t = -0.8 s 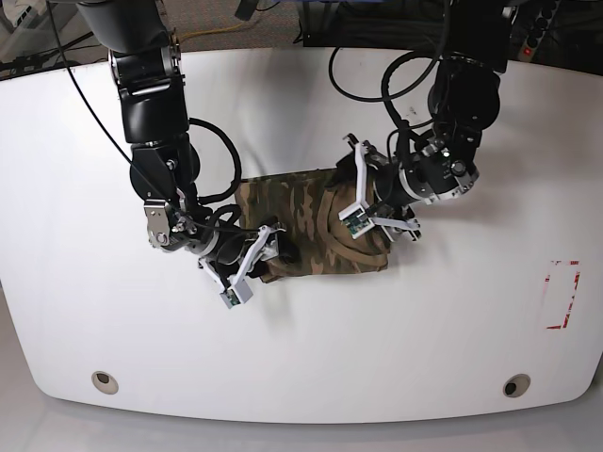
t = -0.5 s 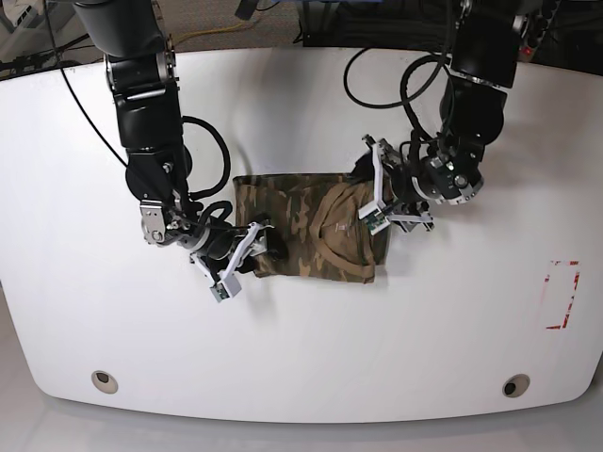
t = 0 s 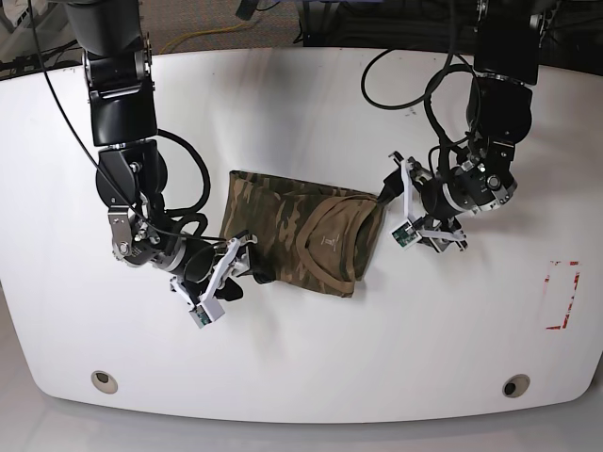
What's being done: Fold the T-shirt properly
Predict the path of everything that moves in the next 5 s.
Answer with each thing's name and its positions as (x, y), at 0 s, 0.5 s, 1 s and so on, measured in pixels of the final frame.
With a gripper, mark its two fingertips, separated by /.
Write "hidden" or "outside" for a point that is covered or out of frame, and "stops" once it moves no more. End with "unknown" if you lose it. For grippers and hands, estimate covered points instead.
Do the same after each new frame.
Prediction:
camouflage T-shirt: (302, 232) (312, 226) (323, 222) (336, 222) (350, 222) (350, 225) (468, 221) (559, 189) (588, 169) stops
robot's left gripper: (401, 240)/(379, 212) (371, 206)/(349, 178) (390, 244)/(368, 220) (439, 281)/(415, 254) (391, 270)/(354, 243) (365, 238)/(326, 221) (468, 232)/(432, 215) (590, 185)/(557, 168) outside/(576, 200) (516, 250)/(475, 237) (469, 188)/(424, 176)
robot's right gripper: (268, 280)/(240, 292) (244, 249)/(217, 264) (276, 204)/(250, 222) (320, 196)/(293, 217) (295, 215)/(266, 235) (269, 225)/(239, 241) (268, 228)/(238, 244) (270, 228)/(239, 245) (266, 225)/(235, 242) (221, 243)/(187, 256) (193, 193)/(159, 200)

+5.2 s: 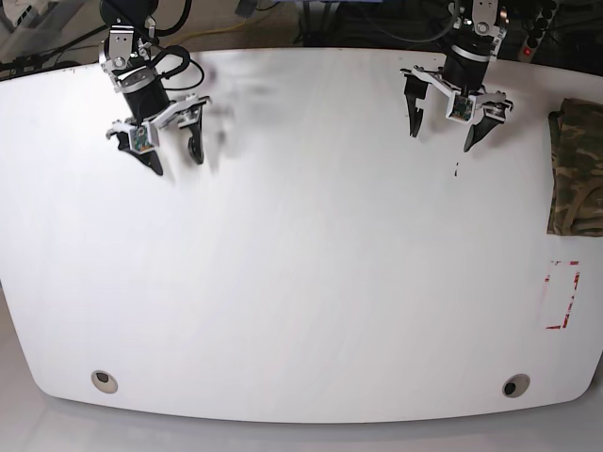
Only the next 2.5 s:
robot's left gripper: (465, 147)/(419, 134) (460, 65)/(416, 49) outside outside outside (435, 8)/(402, 7)
robot's right gripper: (193, 160)/(159, 168) (190, 59)/(158, 64) outside outside (219, 4)/(194, 2) (228, 14)/(202, 14)

